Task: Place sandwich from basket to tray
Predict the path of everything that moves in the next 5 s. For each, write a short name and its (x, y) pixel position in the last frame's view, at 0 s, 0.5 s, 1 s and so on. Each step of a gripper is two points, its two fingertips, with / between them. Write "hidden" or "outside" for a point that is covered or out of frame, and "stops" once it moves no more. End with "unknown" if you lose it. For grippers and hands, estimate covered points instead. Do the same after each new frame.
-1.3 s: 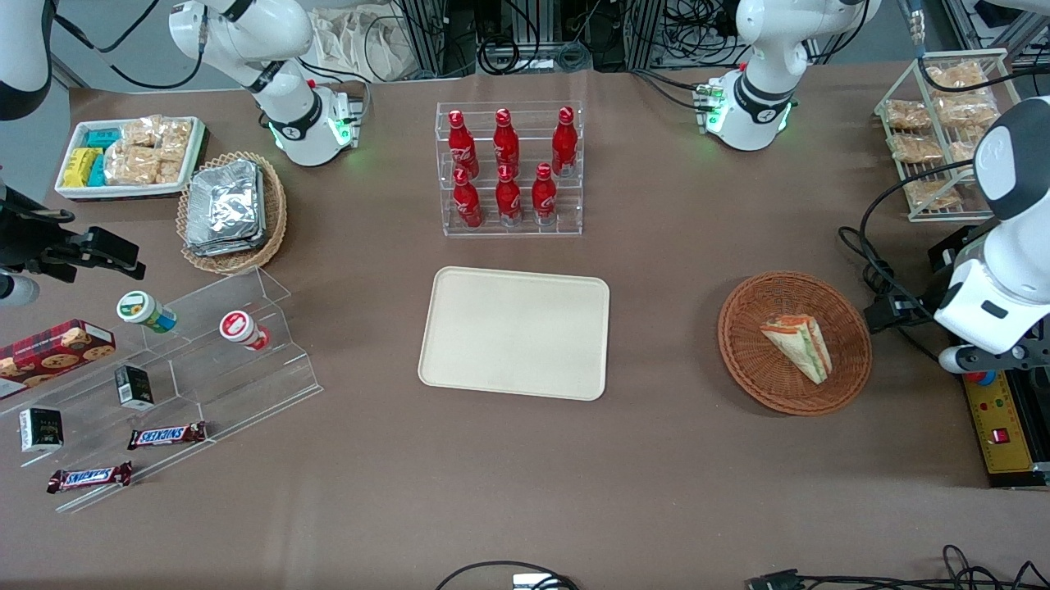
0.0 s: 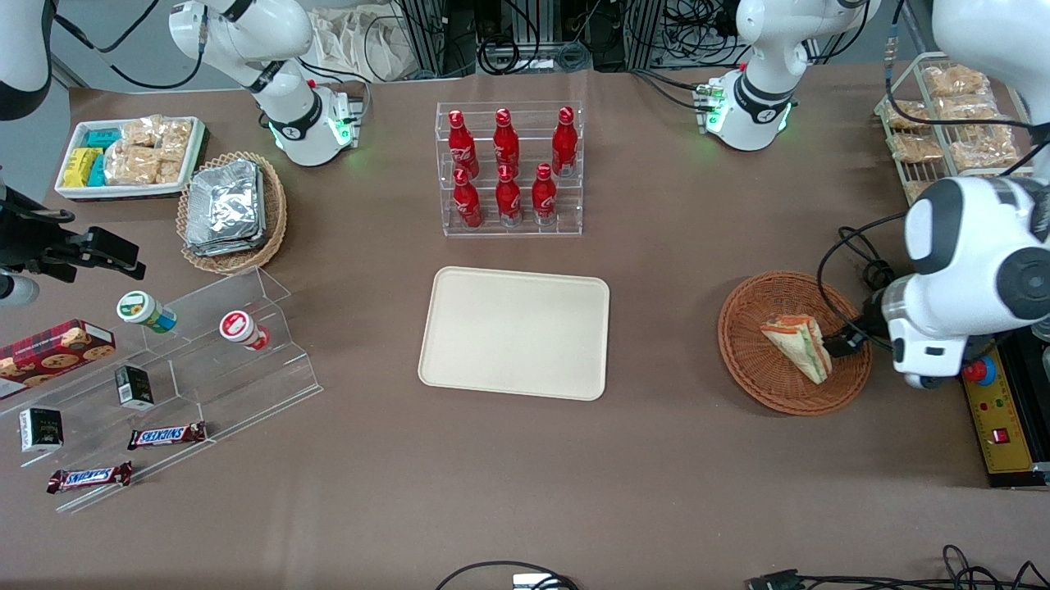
gripper: (829, 341)/(867, 308) (799, 337)/(832, 306) (788, 339)/(819, 309) (787, 350)/(818, 322) (789, 349)/(821, 327) (816, 340)/(829, 331) (838, 328)/(847, 325) (667, 317)/(675, 317) (607, 338)/(614, 338) (587, 343)/(594, 344) (576, 346)/(605, 347)

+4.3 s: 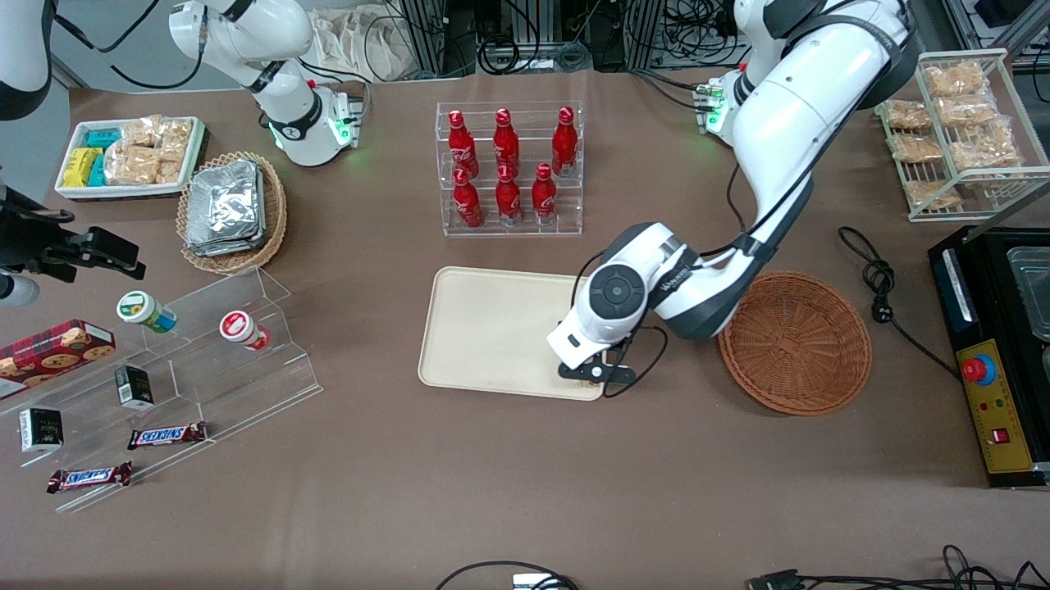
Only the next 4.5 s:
gripper: (587, 342)/(595, 342) (581, 345)/(600, 346) (571, 348)/(617, 349) (646, 338)/(698, 335) (758, 321)/(817, 321) (819, 324)/(886, 327) (860, 330)/(925, 329) (906, 320)/(973, 323) (868, 278)/(932, 269) (869, 277)/(933, 267)

